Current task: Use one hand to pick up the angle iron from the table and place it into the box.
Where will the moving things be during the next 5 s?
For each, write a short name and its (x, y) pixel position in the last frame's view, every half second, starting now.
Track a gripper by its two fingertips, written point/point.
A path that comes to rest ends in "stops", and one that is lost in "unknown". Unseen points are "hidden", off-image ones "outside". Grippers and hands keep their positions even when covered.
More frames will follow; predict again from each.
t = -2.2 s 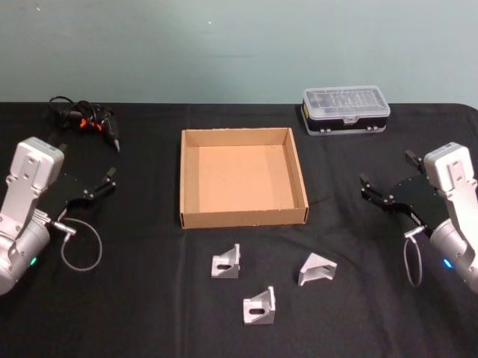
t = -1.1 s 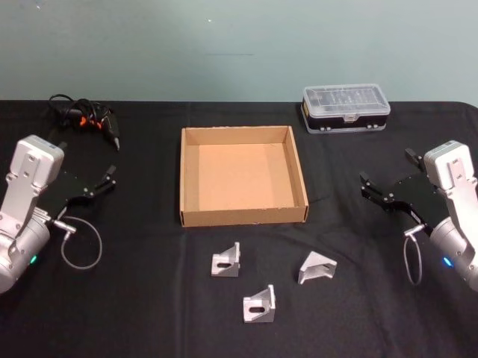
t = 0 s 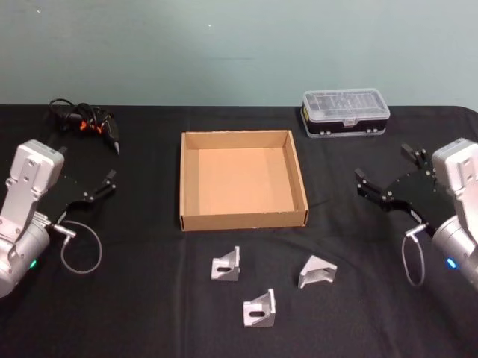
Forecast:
robot's right gripper: (361, 170)/(404, 146) (345, 182)/(384, 150) (329, 245)/(356, 206) (346, 288)/(369, 250) (341, 298)/(364, 263) (329, 290)/(351, 255) (322, 289)/(343, 254) (316, 287)/(336, 252) (315, 289)/(333, 256) (319, 282)/(330, 263) (328, 275)/(330, 271)

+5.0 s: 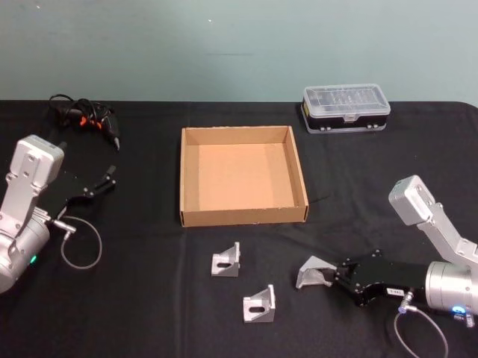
silver metal angle bracket: (315, 273) (312, 245) (297, 177) (279, 160) (270, 178) (261, 186) (262, 185) stops
robot's right gripper: (328, 275)/(330, 271) (326, 247)/(328, 243) (310, 179)/(313, 176) (290, 161)/(292, 158) (280, 177)/(282, 174) (273, 184)/(280, 177) (266, 180)/(286, 159) (270, 201)/(293, 163) (282, 262)/(295, 214) (284, 316)/(287, 264) (284, 333)/(284, 282)

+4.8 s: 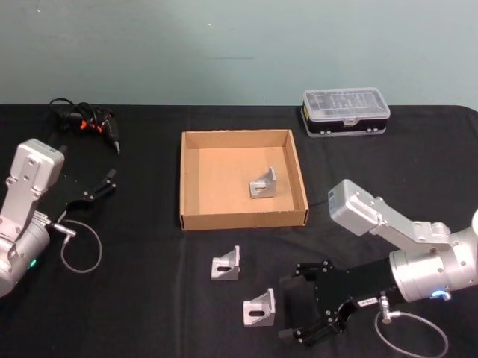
silver metal angle bracket: (260, 308) (260, 308) (260, 308) (260, 308) (260, 307) (256, 286) (242, 199) (235, 169) (233, 173) (234, 185) (234, 194)
robot's right gripper: (285, 334)/(285, 282) (283, 326)/(284, 277) (272, 325)/(273, 277) (264, 324)/(266, 276) (262, 316)/(263, 287) (259, 307)/(260, 285) (243, 205)/(251, 185) (231, 168)/(244, 153) (228, 176)/(242, 164) (230, 189)/(243, 177) (230, 194)/(244, 181)

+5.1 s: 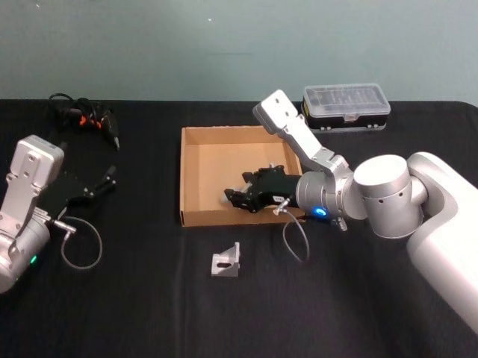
silver metal angle bracket: (226, 263) (226, 263) (226, 263) (226, 263) (226, 263) (226, 263) (226, 263) (226, 263) (226, 263) (226, 263) (229, 234)
robot's right gripper: (230, 195)/(245, 180) (227, 186)/(256, 158) (235, 206)/(258, 167) (251, 266)/(262, 220) (257, 290)/(265, 244) (246, 287)/(254, 245) (237, 282)/(244, 241) (229, 280)/(236, 239) (225, 282)/(232, 242) (226, 274)/(230, 249) (226, 269)/(229, 250)

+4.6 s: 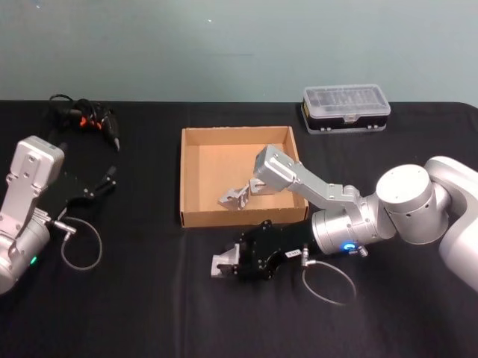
silver metal angle bracket: (226, 263) (230, 227) (234, 192) (249, 138) (247, 124) (235, 145) (238, 157) (239, 174) stops
robot's right gripper: (226, 272)/(230, 251) (225, 266)/(229, 247) (234, 191)/(243, 172) (252, 133)/(267, 121) (242, 128)/(257, 120) (229, 151)/(243, 142) (232, 162)/(246, 153) (229, 165)/(252, 150) (226, 146)/(258, 122) (277, 142)/(316, 116) (332, 157)/(376, 134)

